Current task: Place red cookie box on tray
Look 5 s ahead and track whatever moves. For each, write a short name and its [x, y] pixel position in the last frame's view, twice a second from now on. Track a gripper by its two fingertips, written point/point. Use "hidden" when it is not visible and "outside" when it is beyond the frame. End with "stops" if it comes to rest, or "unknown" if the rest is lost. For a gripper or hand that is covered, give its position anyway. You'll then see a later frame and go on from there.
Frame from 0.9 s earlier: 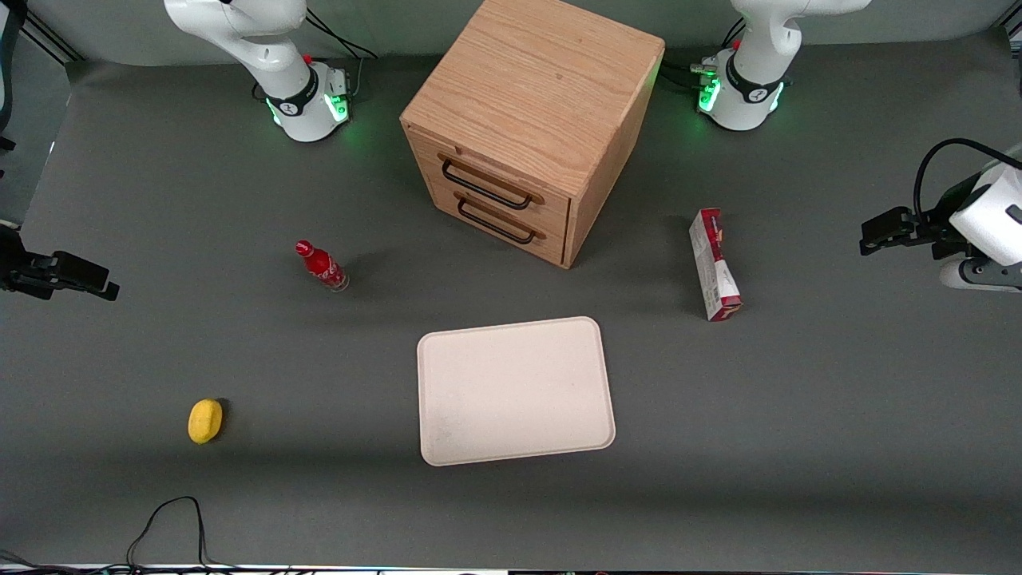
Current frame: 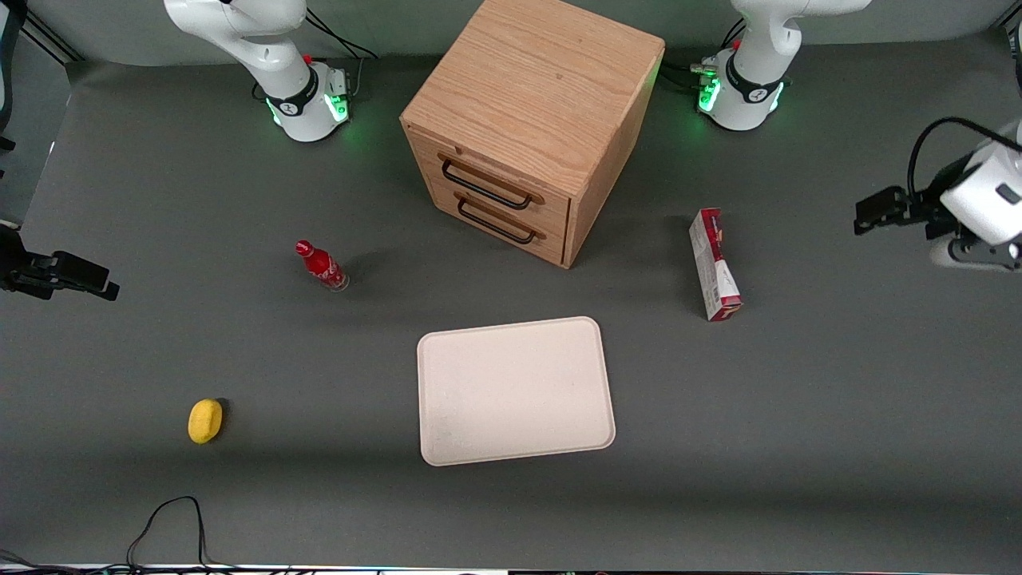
red cookie box: [714, 264] [714, 264] [714, 264] [714, 264] [714, 264] [714, 264] [714, 263] [716, 262] [728, 257] [809, 232] [828, 234]
gripper: [859, 227]/[926, 232] [815, 165]/[880, 169] [747, 183]/[809, 184] [730, 236]/[784, 236] [709, 250]/[755, 250] [694, 257]/[737, 257] [698, 258]/[728, 259] [712, 259]/[713, 259] [727, 253]/[728, 253] [814, 220]/[816, 219] [849, 198]/[850, 197]

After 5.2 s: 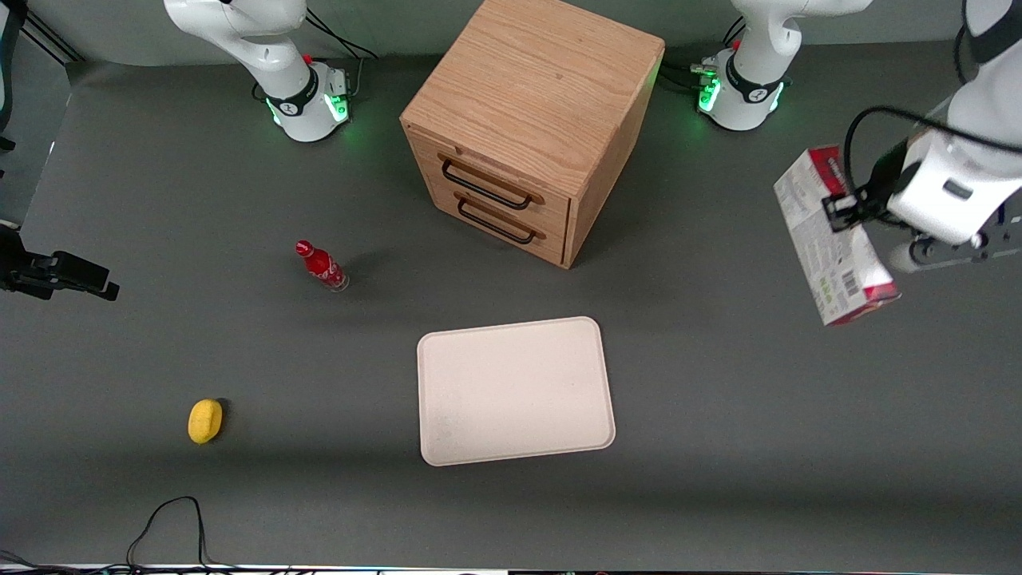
red cookie box: [835, 235] [696, 302] [602, 318] [591, 366] [590, 373] stops
gripper: [835, 225]/[836, 225] [697, 291]/[699, 291] [600, 298]/[602, 298] [587, 358]/[588, 358] [585, 372]/[586, 372] [583, 374]/[591, 373] [578, 362]/[625, 360] [618, 279]/[684, 275] [768, 256]/[838, 253] [845, 255]/[913, 254] [875, 264]/[942, 260]

